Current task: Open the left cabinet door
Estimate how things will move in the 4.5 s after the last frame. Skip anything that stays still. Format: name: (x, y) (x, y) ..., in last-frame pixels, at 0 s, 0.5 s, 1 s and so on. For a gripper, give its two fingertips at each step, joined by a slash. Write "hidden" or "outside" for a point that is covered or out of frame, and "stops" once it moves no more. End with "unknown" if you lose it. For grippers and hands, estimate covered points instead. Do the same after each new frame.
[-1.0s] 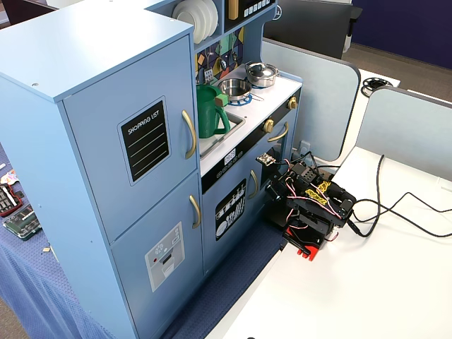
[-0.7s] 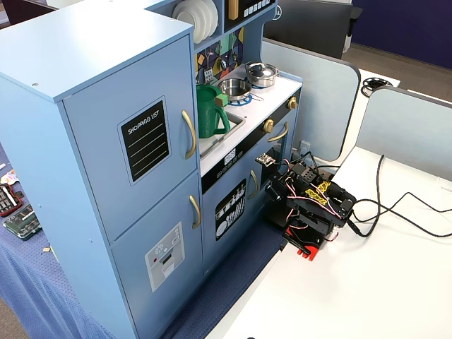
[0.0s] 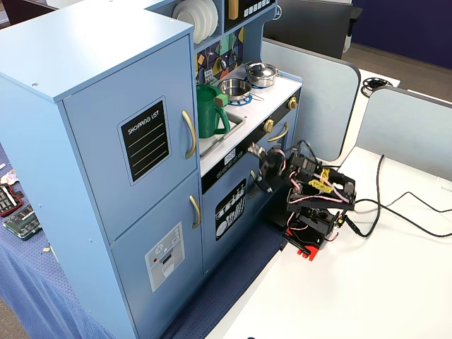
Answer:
blue cabinet door with shopping list: (141, 138) (141, 138) (141, 138) (149, 143) (156, 147) (159, 150) (164, 156) (168, 164) stops
gripper: (247, 188)/(247, 188) (210, 141)/(208, 148) (189, 134)/(188, 143) (198, 155)/(202, 165) (230, 153)/(233, 162) (215, 143)/(215, 144) (212, 168)/(212, 168) (220, 189)/(220, 189) (243, 182)/(243, 182) (270, 200)/(270, 200)

